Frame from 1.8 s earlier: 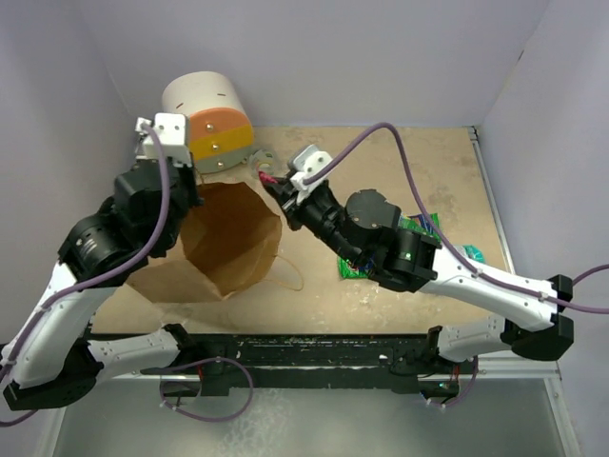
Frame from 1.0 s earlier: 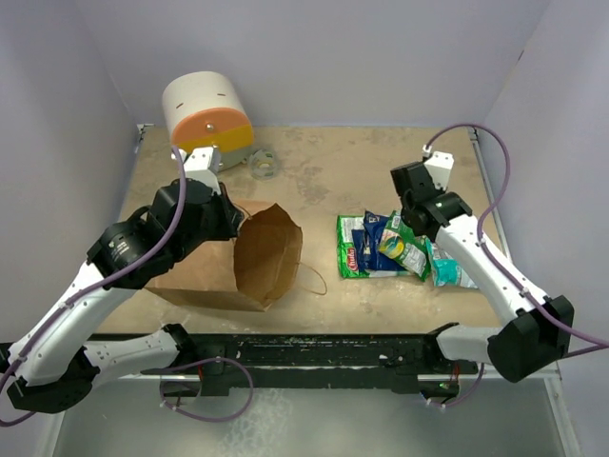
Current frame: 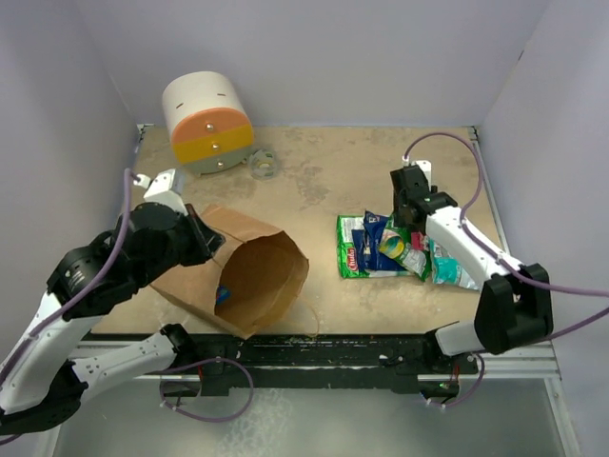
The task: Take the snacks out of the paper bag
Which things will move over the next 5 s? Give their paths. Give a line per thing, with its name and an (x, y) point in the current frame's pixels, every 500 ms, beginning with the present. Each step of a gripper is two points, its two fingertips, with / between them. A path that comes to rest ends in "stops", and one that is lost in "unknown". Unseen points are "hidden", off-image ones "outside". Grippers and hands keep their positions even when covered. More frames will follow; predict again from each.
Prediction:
brown paper bag: (231, 272) (228, 281) (226, 287) (225, 289) (224, 288) (224, 283) (228, 272) (238, 266) (244, 266) (246, 263) (241, 256)
small blue candy packet: (220, 293) (208, 295) (206, 299) (210, 306) hidden hidden hidden hidden hidden hidden hidden
robot's left gripper: (223, 237)/(223, 237) (187, 255)/(187, 255) (199, 249)/(199, 249) (214, 254)/(214, 254) (215, 253)/(215, 253) (222, 246)/(222, 246) (227, 245)/(227, 245) (213, 248)/(213, 248) (223, 243)/(223, 243) (253, 236)/(253, 236) (241, 241)/(241, 241)
robot's right gripper: (407, 219)/(426, 219) (325, 206)/(341, 192) (256, 319)/(248, 297) (226, 328)/(221, 316) (215, 324)/(211, 309) (210, 321)/(205, 302) (206, 292)/(206, 280) (218, 262)/(218, 262) (227, 271)/(230, 263) (226, 287)/(245, 263) (224, 279)/(239, 264)

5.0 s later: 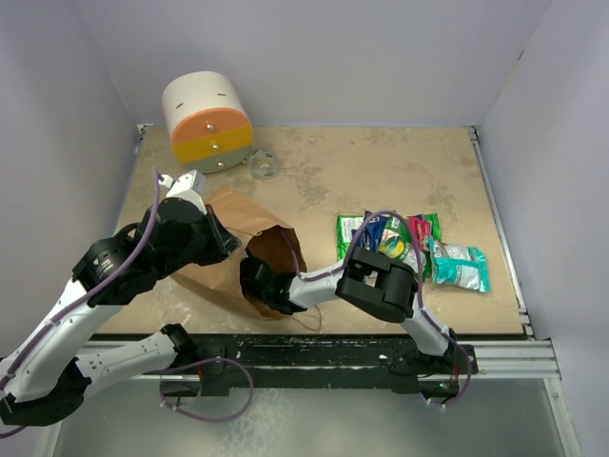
brown paper bag: (241, 255) (244, 265) (261, 267) (264, 267) (263, 267) (262, 265) (255, 258) (253, 250) (254, 254) (257, 258) (263, 255)
red snack packet: (421, 232) (421, 232) (421, 232) (421, 232) (421, 232) (421, 232) (421, 232) hidden hidden (419, 235) (421, 247)
small blue candy packet: hidden hidden (249, 285) (255, 283) (260, 270) (274, 262) (289, 232) (342, 178) (388, 199) (405, 207) (420, 224)
robot's left gripper: (239, 242)/(239, 242) (222, 251)/(222, 251) (223, 242)/(223, 242) (234, 235)/(234, 235) (235, 235)/(235, 235) (234, 227)/(234, 227) (229, 208)/(229, 208) (220, 207)/(220, 207) (222, 208)/(222, 208) (237, 201)/(237, 201) (243, 194)/(243, 194)
robot's right gripper: (225, 278)/(238, 264) (237, 270)/(239, 267) (250, 283)/(251, 281) (255, 279)/(255, 279) (261, 269)/(261, 269) (278, 268)/(278, 268) (297, 232)/(297, 232) (346, 170)/(346, 170) (394, 189)/(394, 189) (413, 196)/(413, 196) (435, 212)/(435, 212)

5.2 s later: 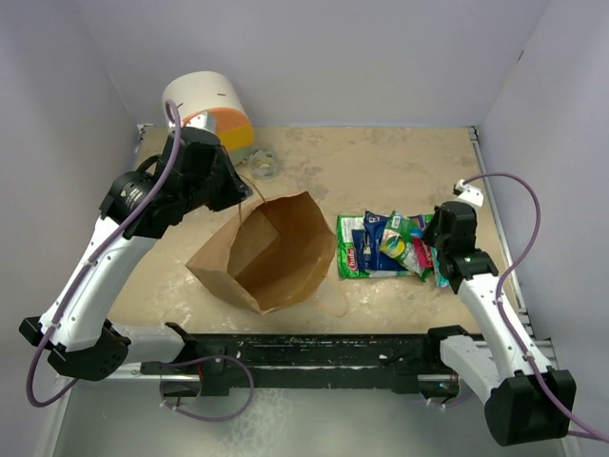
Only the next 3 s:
brown paper bag: (265, 253) (281, 247) (281, 246) (298, 233) (298, 217) (269, 212) (264, 213)
small blue candy packet: (427, 231) (430, 234) (432, 234) (439, 235) (444, 235) stops
robot's left gripper: (250, 191)/(250, 191) (264, 179)/(264, 179) (270, 175)/(270, 175) (292, 157)/(292, 157) (243, 174)/(243, 174) (208, 200)/(220, 191) (168, 185)/(204, 171)
robot's right gripper: (429, 226)/(429, 226) (421, 233)/(426, 236) (402, 207)/(431, 210) (408, 172)/(444, 177) (402, 153)/(436, 157) (407, 143)/(439, 154) (431, 153)/(469, 163)

